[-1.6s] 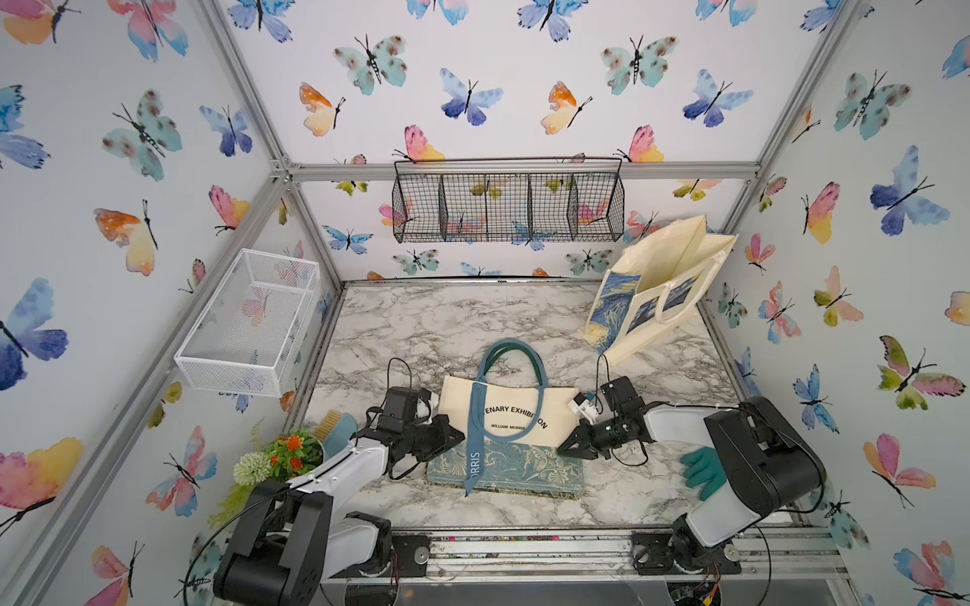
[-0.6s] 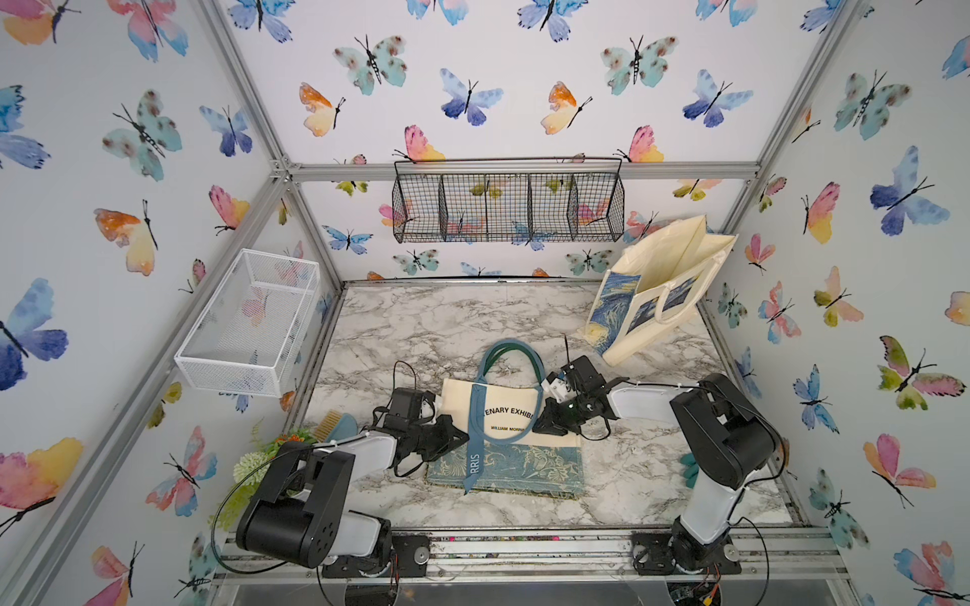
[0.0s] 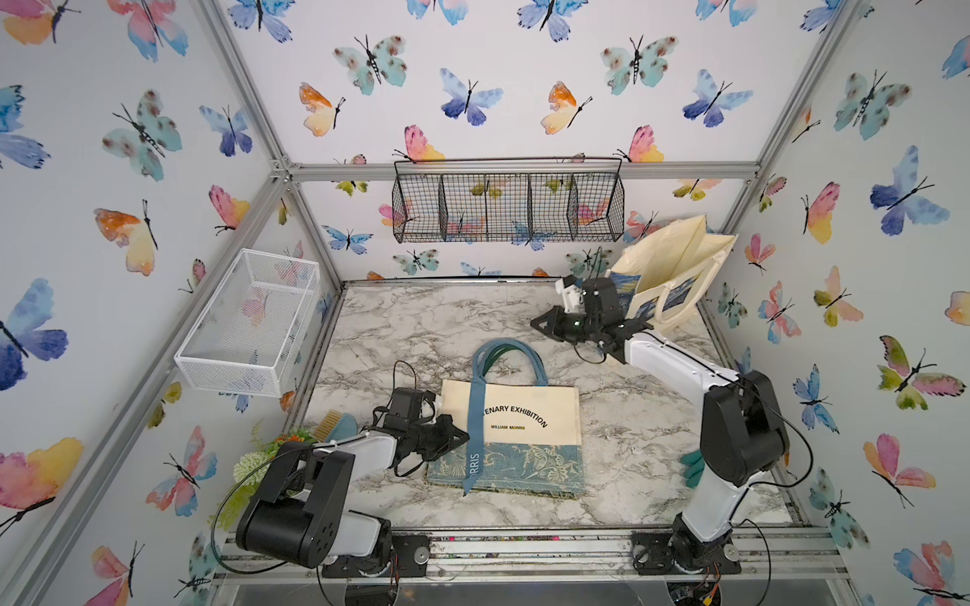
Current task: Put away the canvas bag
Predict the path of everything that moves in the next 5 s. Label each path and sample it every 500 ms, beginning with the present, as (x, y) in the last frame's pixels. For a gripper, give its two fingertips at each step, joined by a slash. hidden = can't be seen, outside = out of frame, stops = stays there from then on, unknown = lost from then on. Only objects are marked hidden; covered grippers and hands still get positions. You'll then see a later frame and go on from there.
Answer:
cream and teal exhibition tote bag: (506, 435) (504, 435) (502, 435) (501, 435) (498, 435) (499, 421) (503, 397) (507, 380) stops
robot's left gripper: (467, 439)/(468, 438) (451, 403)/(469, 396) (438, 431)/(457, 422) (429, 428)/(450, 418) (423, 438)/(445, 429) (429, 432)/(443, 425) (442, 417)/(453, 410) (451, 401)/(462, 394) (450, 398)/(462, 391) (451, 391)/(462, 383) (446, 381)/(461, 373)
robot's right gripper: (534, 320)/(534, 320) (562, 396)/(582, 399) (569, 431)/(590, 435) (556, 431)/(575, 437) (554, 433)/(572, 438) (547, 437)/(566, 442) (543, 384)/(564, 386) (543, 362)/(565, 364) (546, 368)/(566, 370) (549, 376)/(569, 379) (557, 378)/(578, 380)

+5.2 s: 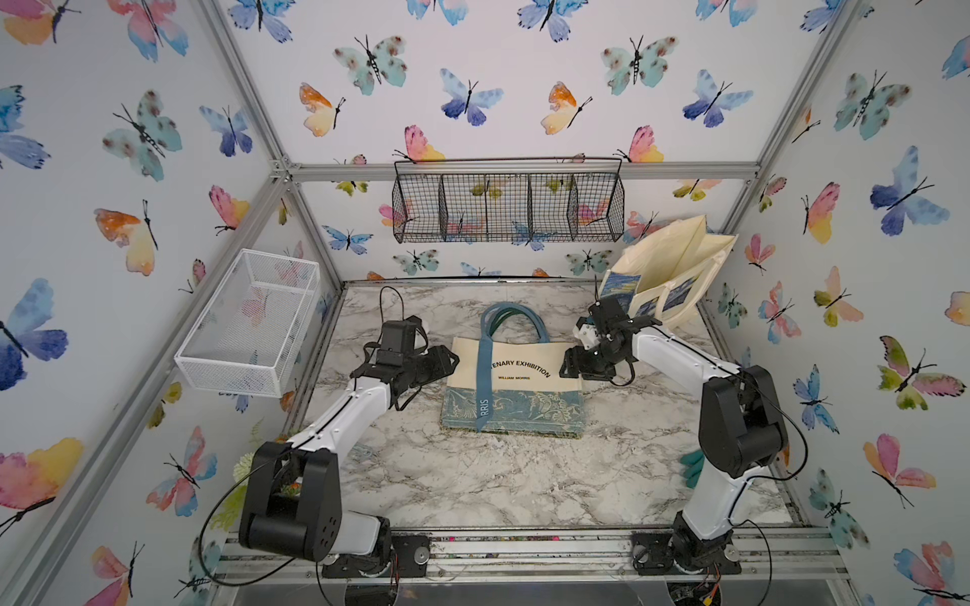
robot's left gripper: (442, 366)/(457, 359) (485, 378)/(497, 376) (495, 424)/(496, 424) (476, 421)/(476, 420) (462, 375)/(471, 369) (439, 378)/(451, 372) (432, 389)/(446, 383) (437, 402)/(448, 397) (429, 380)/(447, 375) (457, 367)/(459, 366) (465, 394)/(466, 394)
robot's right gripper: (561, 372)/(582, 374) (532, 387)/(541, 391) (518, 425)/(518, 425) (560, 420)/(560, 420) (571, 374)/(576, 377) (568, 366)/(580, 369) (557, 380)/(570, 384) (554, 374)/(566, 378) (559, 357)/(572, 359) (546, 328)/(546, 328) (511, 314)/(511, 314)

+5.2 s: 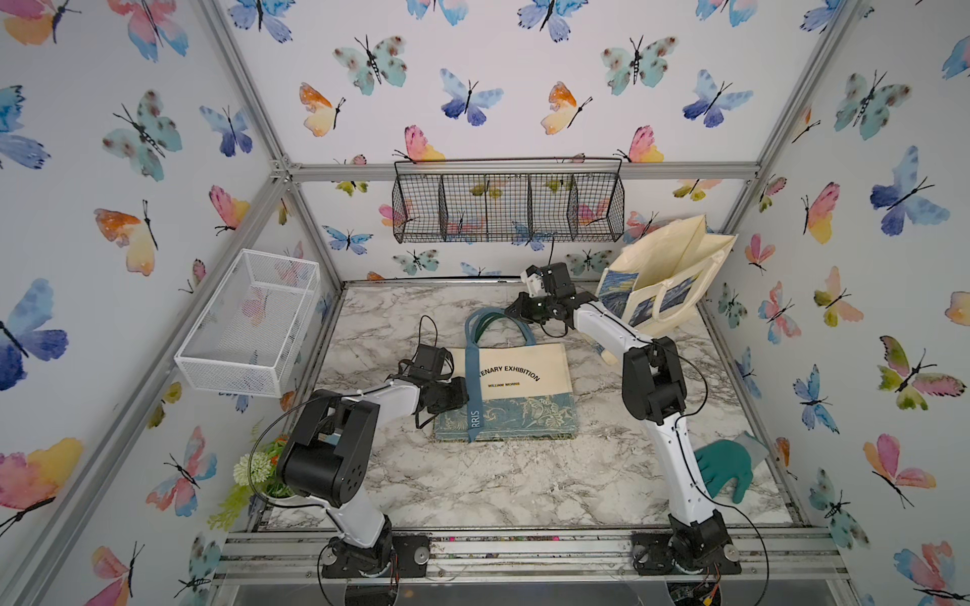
robot's left gripper: (466, 398)/(467, 398) (468, 398)/(468, 398) (468, 398)/(469, 398) (468, 398)/(469, 398) (468, 398)/(469, 398) (469, 398)/(469, 398) (469, 398)/(469, 398) (469, 398)/(469, 398) (469, 398)/(470, 398) (469, 398)/(470, 398) (446, 378)/(463, 374)
robot's right gripper: (507, 306)/(507, 306) (501, 312)/(501, 312) (502, 305)/(502, 305) (505, 307)/(505, 307) (510, 312)/(510, 312) (516, 311)/(516, 311) (519, 308)/(519, 308) (523, 305)/(523, 305) (532, 299)/(532, 299) (536, 297)/(537, 297) (540, 336)/(550, 337)

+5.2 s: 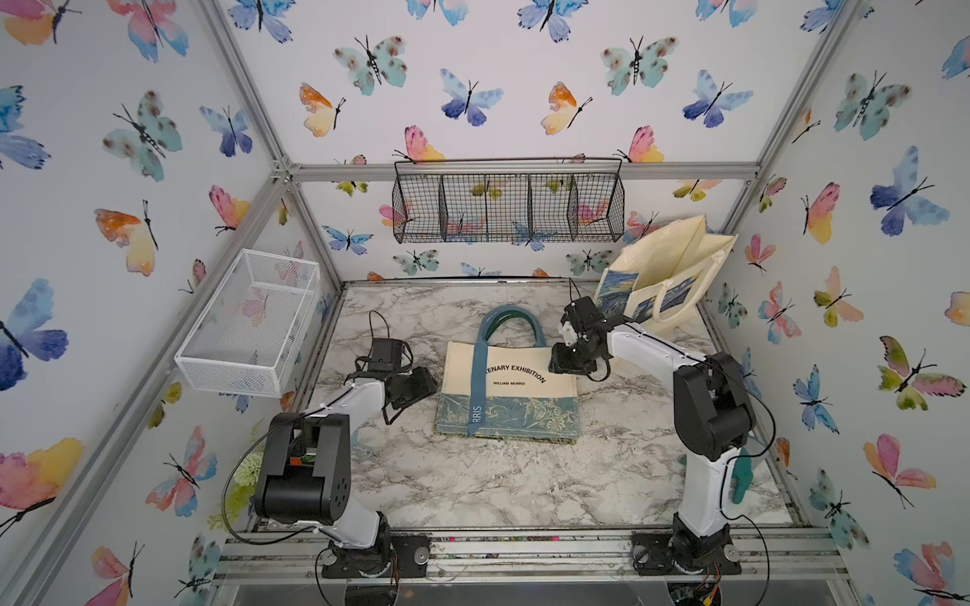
robot's left gripper: (423, 393)/(439, 385) (433, 411)/(449, 402) (439, 421)/(449, 416) (444, 421)/(450, 419) (444, 421)/(450, 418) (444, 420)/(457, 415) (433, 398)/(448, 394) (439, 372)/(454, 369) (461, 355)/(474, 351) (462, 358)/(475, 355) (462, 363)/(474, 359)
robot's right gripper: (550, 365)/(565, 367) (568, 412)/(586, 413) (566, 414)/(583, 415) (561, 410)/(577, 412) (559, 404)/(576, 406) (559, 402)/(576, 404) (560, 364)/(582, 364) (575, 349)/(589, 349) (575, 394)/(587, 394) (567, 402)/(578, 403) (566, 407)/(576, 409)

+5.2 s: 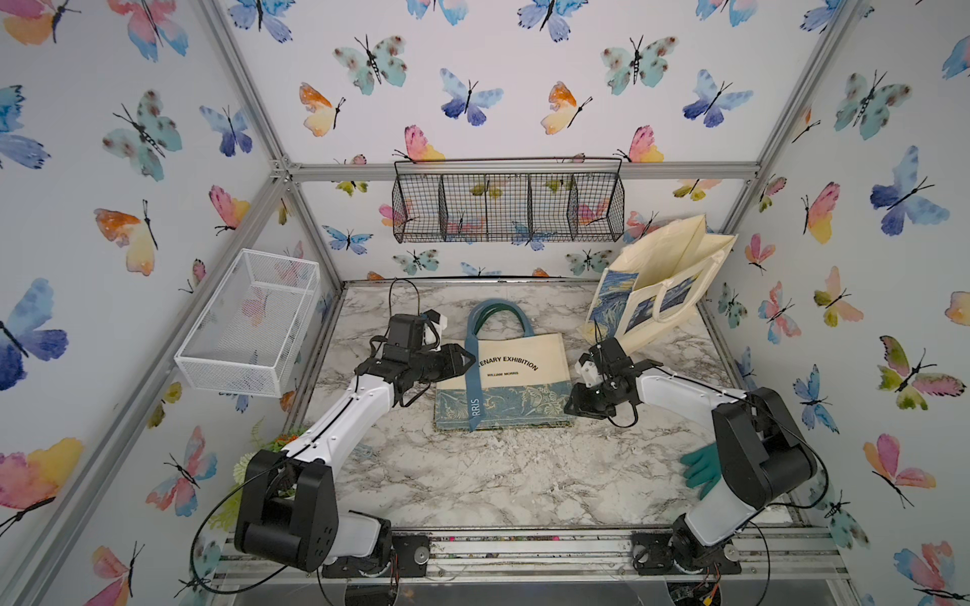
cream canvas bag with Starry Night print: (656, 288) (656, 288) (656, 288) (656, 288) (656, 288) (656, 288) (655, 292) (647, 308) (606, 335) (570, 329) (564, 342)
robot's left gripper: (462, 363)/(475, 359) (482, 347)/(494, 345) (516, 289)/(532, 296) (557, 269)/(564, 281) (589, 269)/(600, 289) (598, 265)/(606, 273) (607, 277)/(607, 278) (621, 266)/(621, 267) (586, 288)/(587, 290) (532, 297)/(533, 299) (516, 317)/(525, 331)
robot's right gripper: (565, 408)/(575, 409) (577, 380)/(600, 382) (605, 331)/(645, 338) (661, 315)/(706, 335) (650, 320)/(693, 340) (644, 322)/(687, 342) (661, 322)/(705, 344) (672, 313)/(716, 334) (656, 300)/(696, 314) (644, 288)/(685, 297) (599, 320)/(634, 317)

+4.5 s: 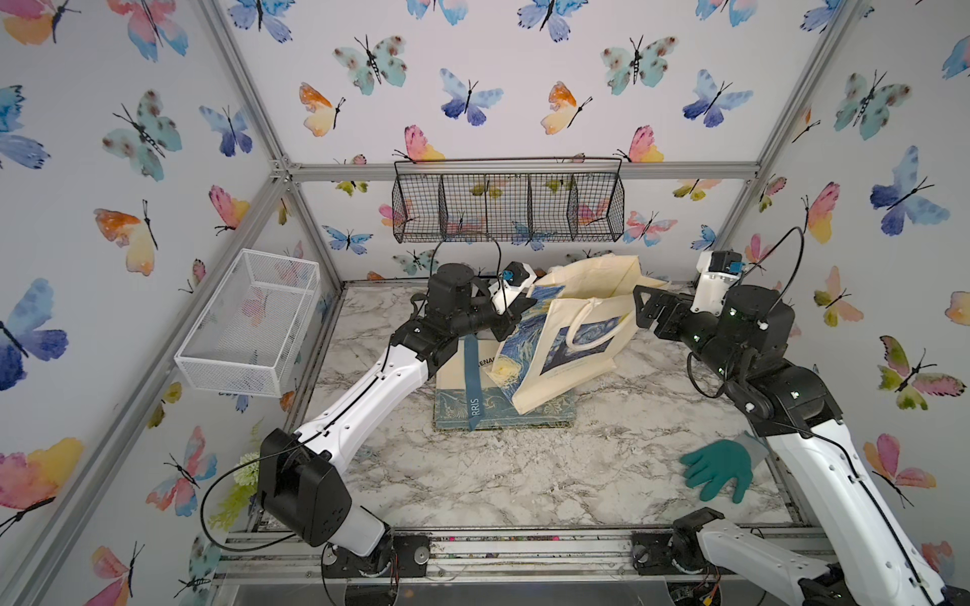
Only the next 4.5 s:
cream canvas bag with Starry Night print: (570, 329) (564, 342) (558, 350) (560, 346) stops
robot's left gripper: (532, 297)/(533, 299) (516, 317)/(525, 331) (511, 335)/(522, 351) (514, 325)/(515, 326) (510, 322)/(511, 324) (515, 328)/(525, 341) (509, 342)/(518, 356) (509, 365)/(516, 376) (513, 365)/(521, 377) (516, 365)/(524, 379)
robot's right gripper: (644, 288)/(685, 297) (599, 320)/(634, 317) (563, 334)/(583, 320) (550, 380)/(556, 364) (540, 385)/(552, 371) (533, 371)/(548, 362) (529, 363)/(545, 358) (529, 358)/(546, 354) stops

